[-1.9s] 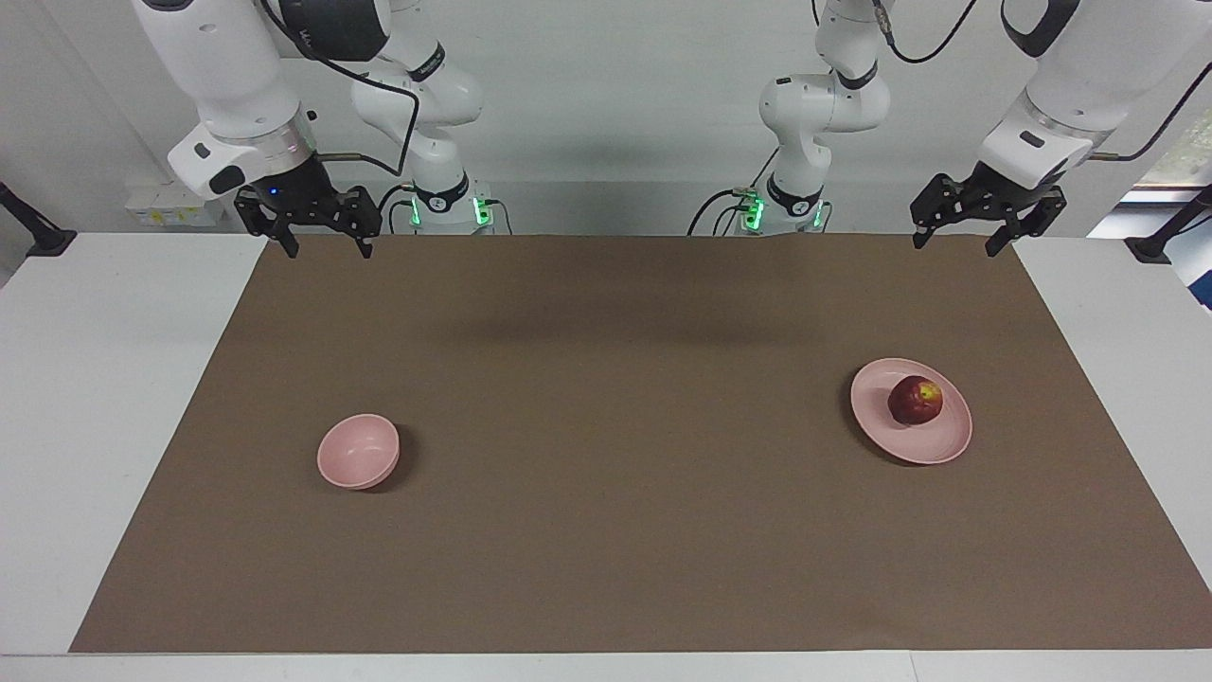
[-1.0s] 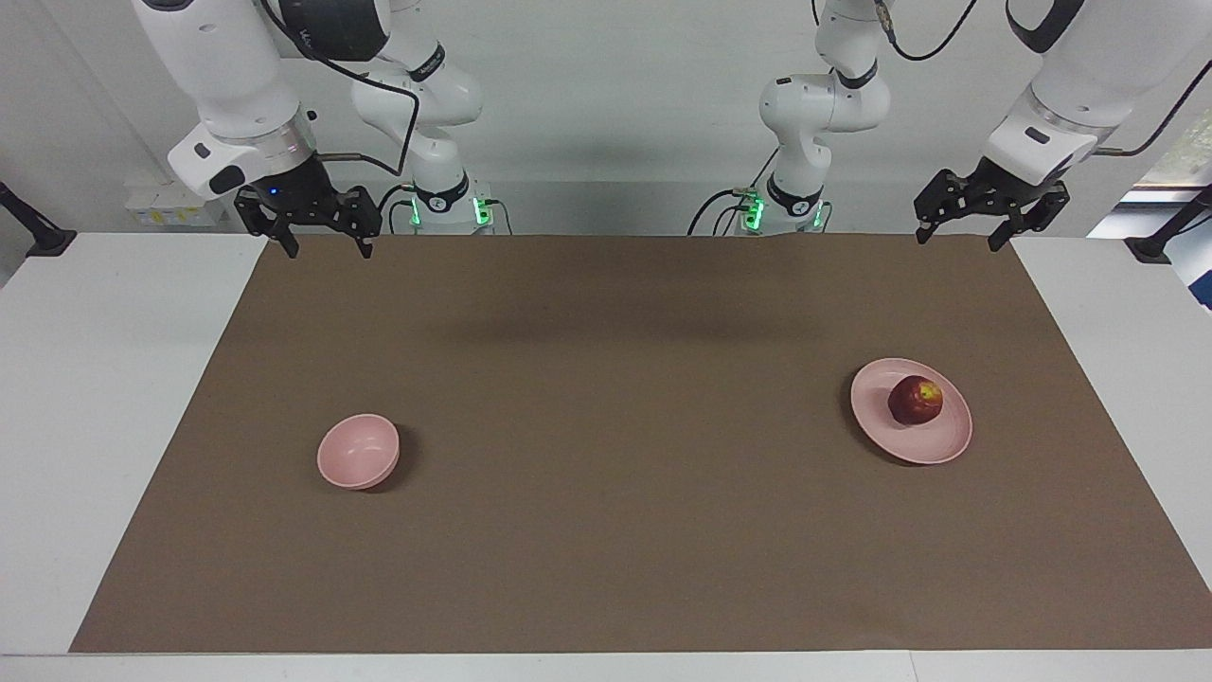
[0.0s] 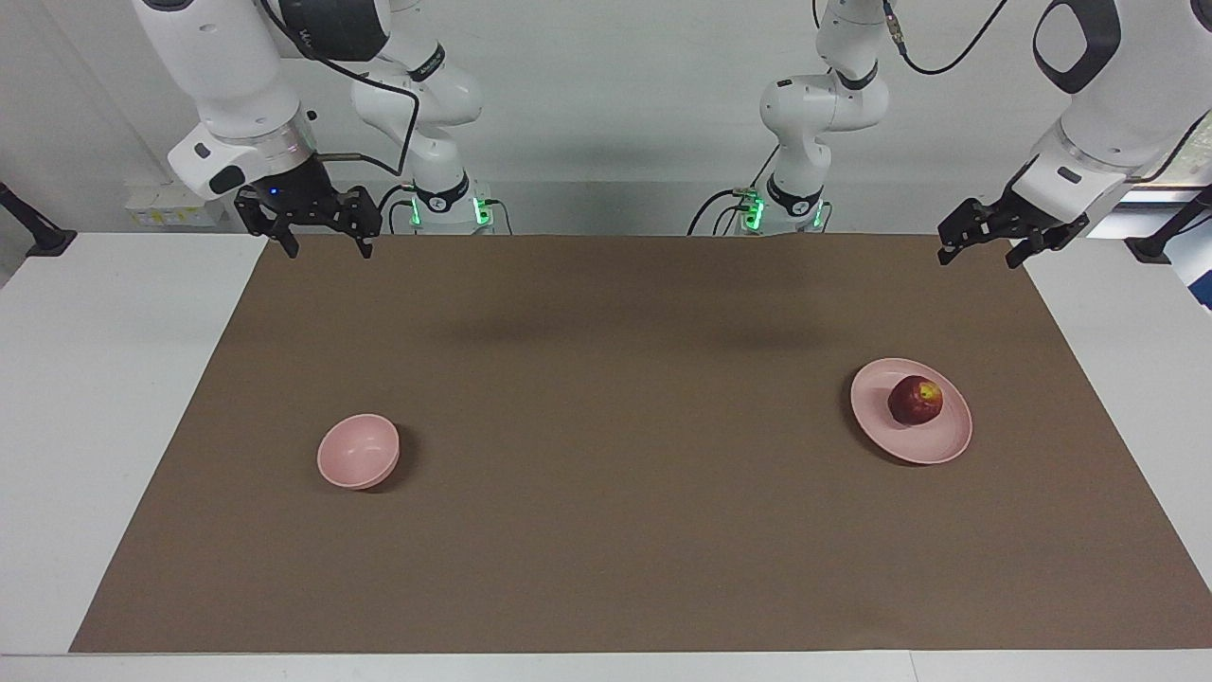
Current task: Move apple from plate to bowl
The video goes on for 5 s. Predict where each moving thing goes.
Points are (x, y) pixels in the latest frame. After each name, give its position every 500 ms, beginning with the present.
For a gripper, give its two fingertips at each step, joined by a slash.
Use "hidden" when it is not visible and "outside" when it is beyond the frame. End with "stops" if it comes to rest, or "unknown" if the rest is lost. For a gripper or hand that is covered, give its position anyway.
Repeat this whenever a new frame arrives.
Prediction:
red apple: (915, 400) (915, 400) (915, 400) (915, 400) (919, 400) (918, 402) (913, 402) (888, 399) (835, 394) (768, 367) (724, 336)
robot's left gripper: (946, 259)/(1009, 261) (944, 327)/(1005, 329) (916, 379)/(971, 380) (902, 398)/(954, 398) (897, 400)/(943, 401) (904, 404)/(946, 402) (894, 407)/(927, 390) (869, 410)/(898, 389) (822, 409)/(841, 385) (761, 378)/(775, 354) (728, 347)/(729, 320)
robot's right gripper: (298, 251)/(366, 252) (298, 251)/(366, 252) (298, 251)/(366, 252) (298, 251)/(366, 252) (301, 252)/(369, 252) (327, 278)/(393, 275) (413, 329)/(469, 319) (520, 359)/(564, 344) (578, 377)/(613, 353) (604, 384)/(632, 349) (611, 352)/(632, 315)

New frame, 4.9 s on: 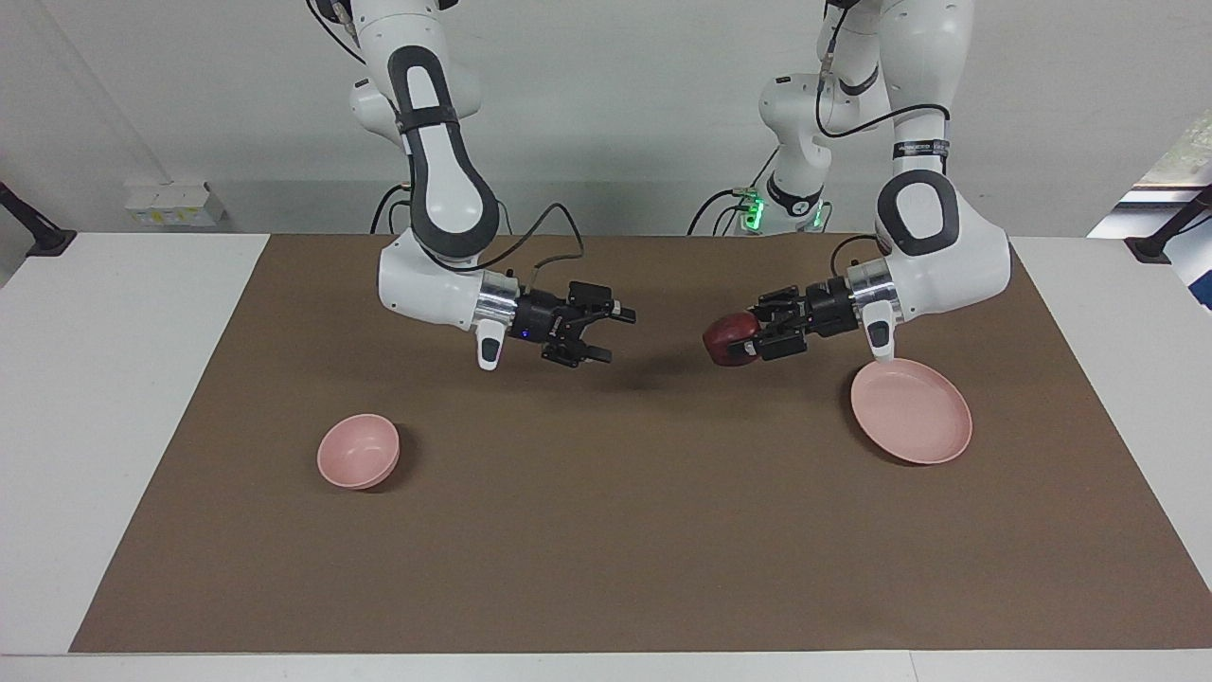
red apple: (731, 339) (682, 314) (655, 296) (627, 286) (621, 282) (616, 283) (599, 288) (547, 301) (468, 326) (394, 357) (347, 412)
robot's left gripper: (731, 352)/(733, 326) (680, 327)/(680, 298) (654, 312)/(653, 281) (624, 299)/(624, 268) (618, 296)/(619, 266) (618, 296)/(618, 265) (626, 300)/(622, 258) (672, 332)/(667, 292) (787, 368)/(770, 330) (820, 362)/(821, 331) (839, 359)/(868, 336)
robot's right gripper: (612, 356)/(634, 319) (619, 330)/(633, 290) (620, 326)/(634, 285) (623, 311)/(636, 268) (621, 298)/(632, 255) (621, 297)/(631, 256) (600, 304)/(612, 263) (537, 316)/(563, 278) (444, 340)/(482, 310) (364, 363)/(416, 345) (315, 421)/(372, 407)

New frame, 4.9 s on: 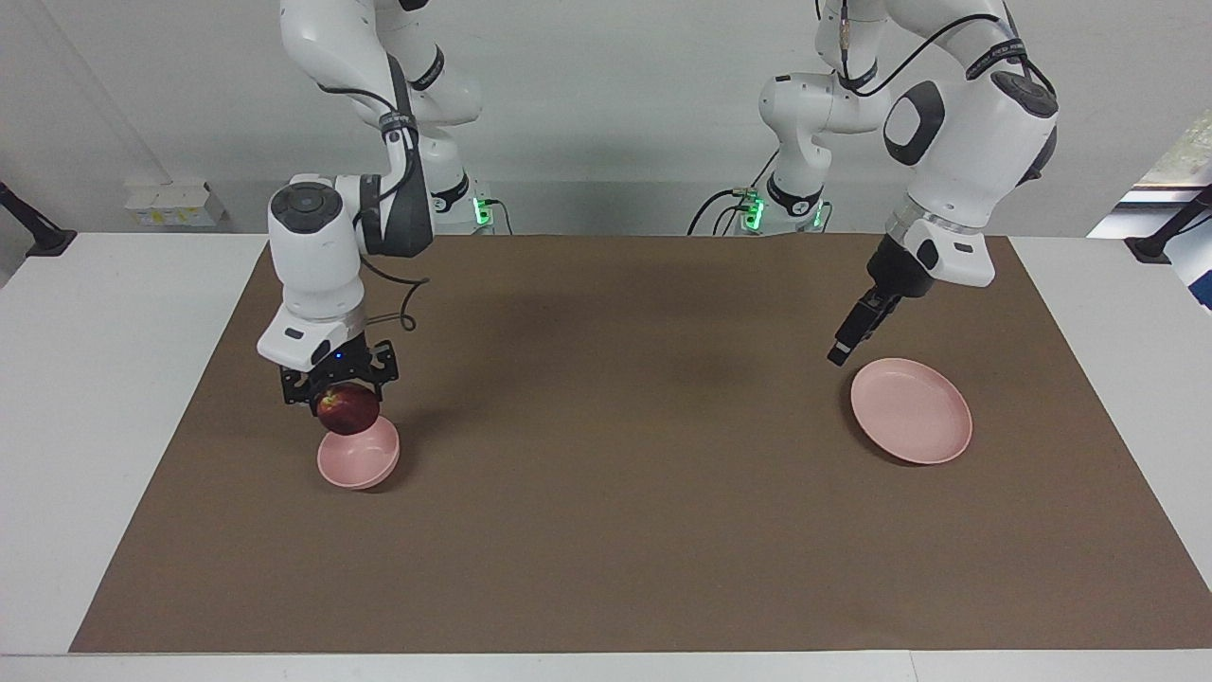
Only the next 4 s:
red apple: (347, 407) (350, 441) (353, 448) stops
robot's left gripper: (837, 361)/(861, 336) (861, 340)/(916, 329) (909, 300)/(972, 298) (924, 275)/(991, 275) stops
robot's right gripper: (318, 412)/(375, 398) (321, 441)/(377, 429) (318, 441)/(380, 428) (321, 436)/(383, 425) (336, 365)/(399, 362) (313, 279)/(379, 284) (297, 262)/(361, 268) (271, 265)/(335, 270) (275, 263)/(339, 270)

